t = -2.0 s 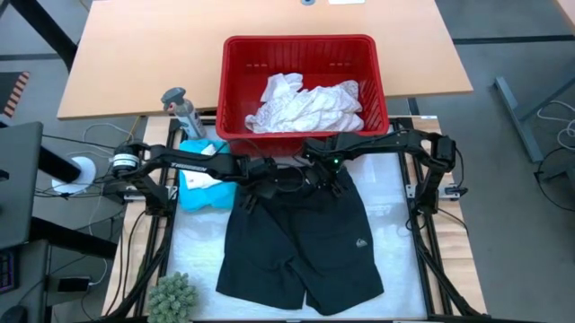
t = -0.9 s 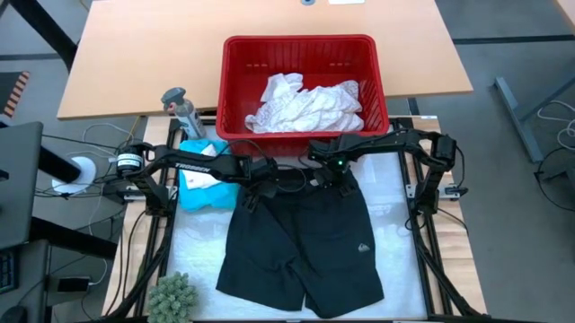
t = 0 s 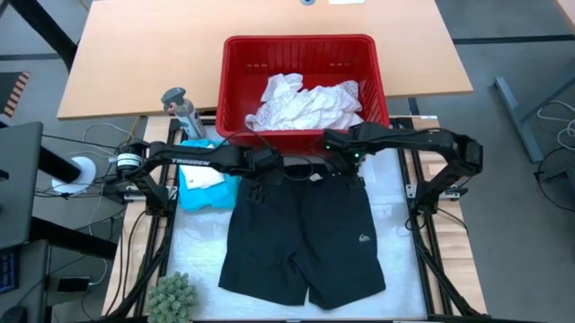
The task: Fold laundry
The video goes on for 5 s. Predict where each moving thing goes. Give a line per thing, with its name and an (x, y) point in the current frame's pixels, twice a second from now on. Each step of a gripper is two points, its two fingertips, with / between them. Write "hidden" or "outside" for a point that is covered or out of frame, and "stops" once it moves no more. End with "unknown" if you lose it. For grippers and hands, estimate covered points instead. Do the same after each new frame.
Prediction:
black shorts: (302, 235) (300, 231) (300, 231) (301, 231) (302, 227) (302, 220) (302, 214) stops
robot's left gripper: (272, 177)/(272, 177) (271, 168)/(271, 168) (274, 167)/(274, 167) (275, 167)/(275, 167) (275, 166)/(275, 166) (272, 154)/(272, 154) (270, 151)/(270, 151) (265, 151)/(268, 159) (271, 179)/(273, 188) (273, 217)/(274, 224) (262, 232)/(262, 233)
robot's right gripper: (343, 171)/(343, 171) (346, 165)/(346, 164) (334, 181)/(331, 172) (334, 183)/(332, 174) (336, 173)/(336, 173) (340, 160)/(341, 159) (340, 153)/(342, 149) (344, 153)/(350, 146) (345, 162)/(350, 155) (347, 204)/(347, 204) (348, 224)/(348, 224)

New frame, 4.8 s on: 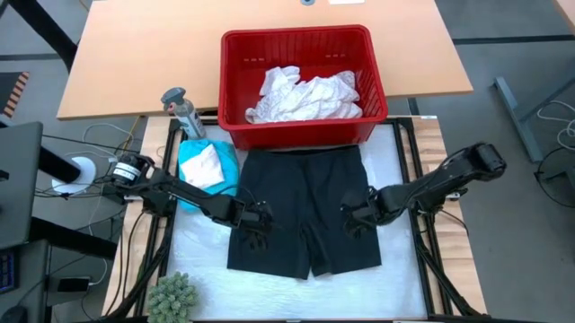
black shorts: (303, 213) (305, 218) (305, 231) (305, 231) (305, 231) (305, 231) (305, 231) (305, 231) (305, 231) (305, 233) (306, 223)
robot's left gripper: (264, 225)/(265, 227) (255, 245)/(255, 245) (260, 260)/(260, 260) (254, 191)/(254, 191) (272, 178)/(272, 186) (274, 171)/(274, 180) (272, 176)/(271, 186) (276, 168)/(275, 177) (276, 170)/(275, 179) (272, 176)/(270, 184) (273, 177)/(273, 178)
robot's right gripper: (349, 216)/(349, 216) (352, 234)/(352, 234) (353, 244)/(354, 243) (350, 206)/(352, 203) (338, 185)/(338, 172) (334, 171)/(333, 159) (334, 185)/(331, 174) (334, 182)/(332, 174) (323, 176)/(319, 166) (327, 182)/(325, 176) (329, 175)/(329, 175)

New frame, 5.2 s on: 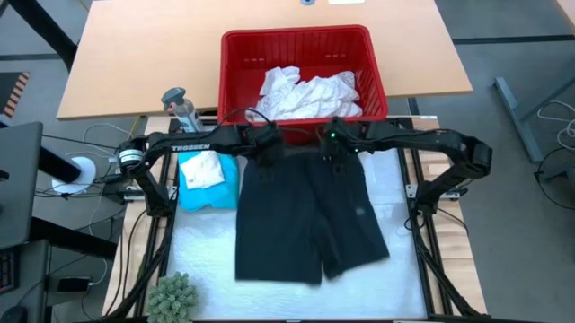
black shorts: (307, 216) (305, 206) stops
robot's left gripper: (274, 158)/(274, 158) (260, 144)/(260, 144) (263, 151)/(263, 151) (271, 149)/(271, 149) (268, 142)/(268, 143) (267, 135)/(270, 146) (276, 155)/(280, 167) (278, 142)/(282, 153) (278, 145)/(284, 156) (276, 183)/(279, 194) (261, 200)/(267, 210)
robot's right gripper: (326, 152)/(326, 151) (332, 158)/(334, 150) (339, 149)/(343, 140) (336, 147)/(341, 139) (330, 154)/(335, 146) (331, 153)/(336, 143) (332, 153)/(335, 144) (340, 152)/(343, 145) (351, 172)/(353, 165) (334, 183)/(335, 176) (342, 183)/(342, 183)

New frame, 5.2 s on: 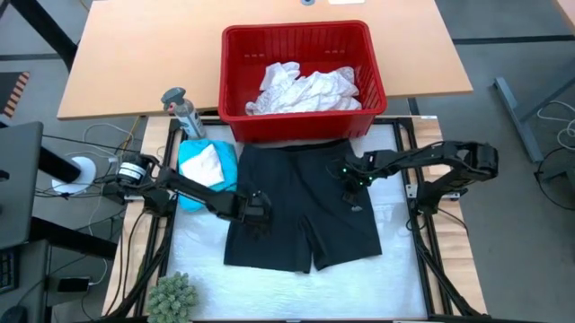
black shorts: (301, 208) (309, 228) stops
robot's left gripper: (258, 211)/(263, 221) (269, 240)/(275, 250) (275, 189)/(280, 200) (260, 175)/(265, 182) (255, 178)/(260, 185) (264, 179)/(269, 186) (261, 162)/(265, 170) (246, 211)/(248, 220) (241, 261)/(236, 271) (253, 285)/(242, 293) (254, 292)/(243, 298)
robot's right gripper: (348, 189)/(349, 188) (351, 195)/(351, 193) (330, 180)/(330, 179) (328, 173)/(328, 173) (326, 160)/(327, 159) (328, 161)/(329, 161) (334, 150)/(335, 148) (337, 193)/(338, 193) (344, 257)/(342, 253) (348, 273)/(345, 262) (349, 274)/(346, 263)

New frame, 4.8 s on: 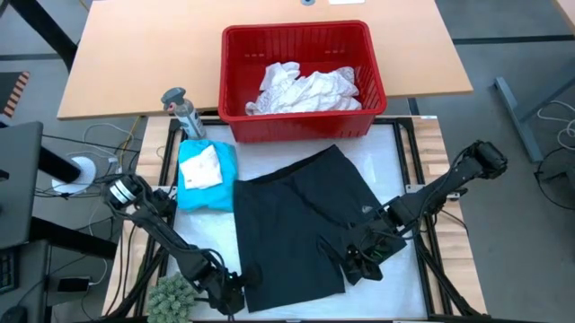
black shorts: (311, 229) (311, 229) (313, 227) (316, 225) (317, 223) (316, 220) (316, 218) (320, 217) stops
robot's left gripper: (257, 289)/(246, 296) (259, 294)/(248, 299) (272, 275)/(272, 275) (296, 267)/(296, 267) (285, 270)/(285, 270) (293, 276)/(293, 276) (287, 274)/(286, 275) (299, 271)/(299, 271) (302, 272)/(302, 272) (308, 268)/(308, 268) (311, 269)/(311, 269)
robot's right gripper: (349, 273)/(346, 263) (349, 274)/(346, 263) (346, 274)/(344, 267) (343, 242)/(343, 242) (349, 238)/(349, 238) (342, 206)/(342, 205) (344, 241)/(344, 239) (328, 281)/(328, 272) (318, 282)/(320, 266) (317, 285)/(320, 269) (314, 279)/(317, 263)

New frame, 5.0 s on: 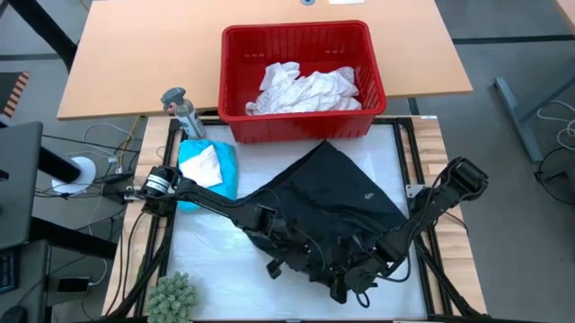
robot's left gripper: (311, 269)/(311, 269) (318, 265)/(318, 265) (288, 242)/(285, 246) (256, 240)/(248, 248) (253, 225)/(249, 235) (249, 236)/(243, 245) (259, 228)/(254, 236) (262, 228)/(258, 237) (256, 226)/(252, 234) (254, 223)/(249, 231) (254, 220)/(253, 223)
robot's right gripper: (314, 279)/(317, 263) (316, 273)/(316, 272) (327, 284)/(327, 284) (329, 287)/(329, 286) (330, 288)/(330, 287) stops

